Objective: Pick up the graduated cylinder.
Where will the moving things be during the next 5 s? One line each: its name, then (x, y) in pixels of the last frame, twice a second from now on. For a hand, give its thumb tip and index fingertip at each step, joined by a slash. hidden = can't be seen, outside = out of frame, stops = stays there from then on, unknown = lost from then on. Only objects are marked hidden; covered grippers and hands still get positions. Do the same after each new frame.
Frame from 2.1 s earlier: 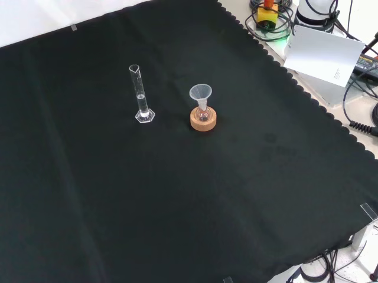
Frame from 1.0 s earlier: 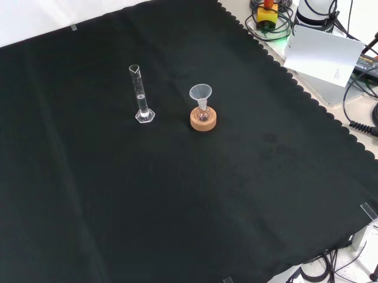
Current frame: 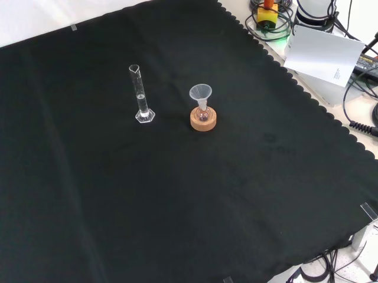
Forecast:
white five-fingered robot hand: outside (154, 18)/(117, 14) (148, 27)/(111, 21) outside (142, 35)/(103, 26) (146, 52)/(109, 49) (146, 61)/(111, 58) (152, 76)/(117, 76) (155, 84)/(120, 84) (155, 88)/(121, 88) (154, 90)/(123, 90)

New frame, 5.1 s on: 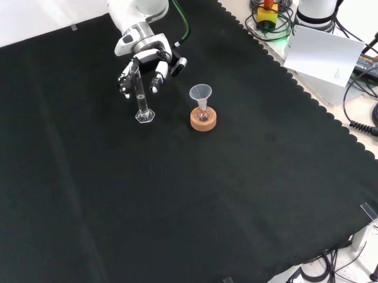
glass graduated cylinder: (140, 95) (140, 95) (140, 95) (139, 95) (139, 96) (140, 96) (139, 96) (139, 96) (139, 94) (139, 90) (139, 76)
white five-fingered robot hand: (154, 91)/(123, 91) (153, 94)/(123, 94) (152, 97)/(123, 97) (151, 96)/(123, 97) (150, 96)/(123, 97) (151, 97)/(125, 98) (149, 97)/(124, 98) (146, 97)/(124, 98) (146, 96)/(127, 96) (146, 91)/(130, 92) (147, 81)/(130, 80)

